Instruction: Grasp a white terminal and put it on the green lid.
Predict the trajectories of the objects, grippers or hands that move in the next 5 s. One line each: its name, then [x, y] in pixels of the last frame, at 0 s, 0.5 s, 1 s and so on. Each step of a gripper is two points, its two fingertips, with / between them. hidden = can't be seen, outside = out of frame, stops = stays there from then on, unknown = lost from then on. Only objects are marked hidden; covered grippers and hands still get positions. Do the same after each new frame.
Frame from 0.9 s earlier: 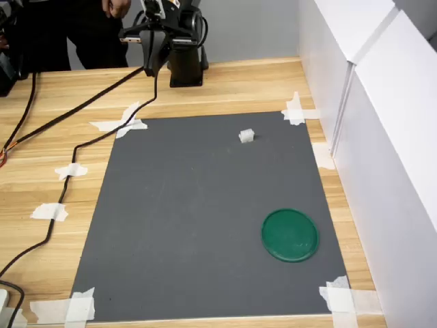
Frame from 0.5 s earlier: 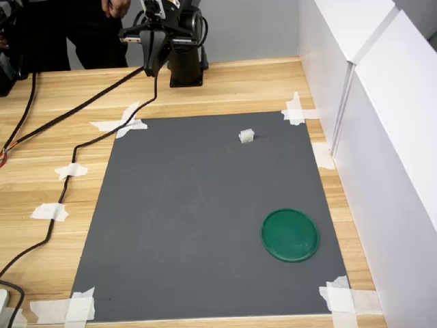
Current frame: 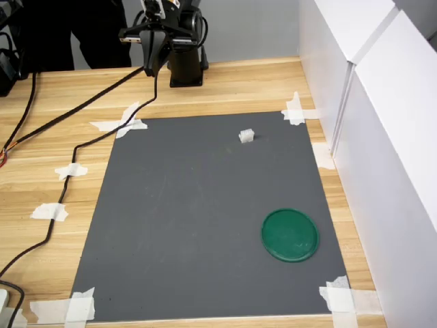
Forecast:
white terminal: [247, 136] [247, 136] [247, 136] [247, 136] [247, 136] [247, 136] [247, 136] [247, 136] [247, 136] [247, 136] [256, 161]
black robot gripper: [150, 76]/[154, 76] [150, 75]/[154, 75] [149, 72]/[153, 72] [151, 69]/[158, 68] [157, 67]/[172, 62] [180, 83]/[201, 76] [215, 111]/[240, 103] [237, 131]/[262, 122] [239, 137]/[260, 129] [240, 143]/[258, 136] [250, 168]/[268, 161]

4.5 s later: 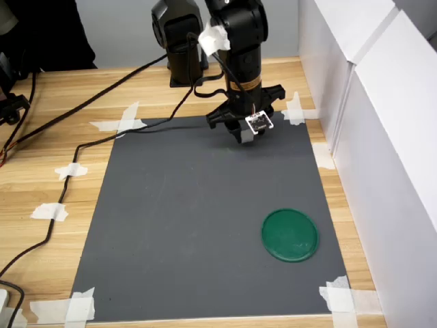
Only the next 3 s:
white terminal: [247, 136] [256, 161] [266, 186] [274, 206] [280, 216] [285, 224] [285, 224]
black robot gripper: [240, 143]/[258, 136] [250, 168]/[268, 161] [259, 194]/[277, 186] [266, 212]/[286, 202] [272, 218]/[295, 204] [259, 201]/[283, 187] [190, 116]/[203, 113]

